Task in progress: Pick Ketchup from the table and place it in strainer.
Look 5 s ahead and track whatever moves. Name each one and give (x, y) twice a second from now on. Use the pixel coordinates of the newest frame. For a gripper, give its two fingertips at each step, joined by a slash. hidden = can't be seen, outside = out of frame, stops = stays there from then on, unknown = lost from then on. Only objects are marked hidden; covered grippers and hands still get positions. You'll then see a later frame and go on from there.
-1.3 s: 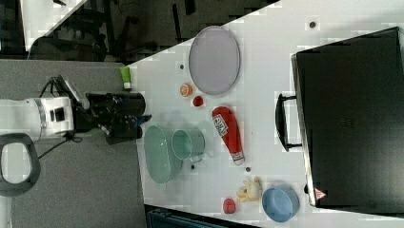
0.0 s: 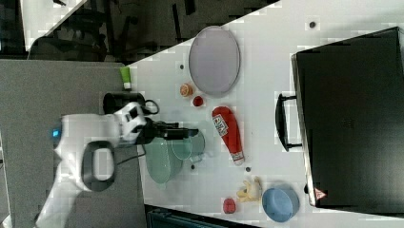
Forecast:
red plush ketchup bottle: (229, 133) (229, 133) (228, 133) (222, 131) (216, 128) (201, 131) (178, 138) (155, 145) (148, 150) (158, 153) (162, 154)
black robot gripper: (198, 131)/(189, 134) (214, 128)/(206, 130) (228, 126)/(221, 126) (225, 126)/(218, 126) (222, 127)/(215, 126) (209, 131)/(202, 131) (186, 139)/(179, 139) (162, 147)/(155, 147) (153, 152)/(147, 153) (160, 155)/(154, 157) (161, 153)/(154, 157)

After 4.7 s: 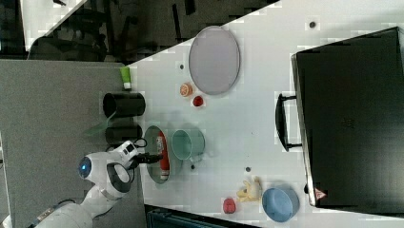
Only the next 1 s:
black robot gripper: (163, 156)/(157, 159) (160, 147)/(152, 151) (158, 134)/(149, 138)

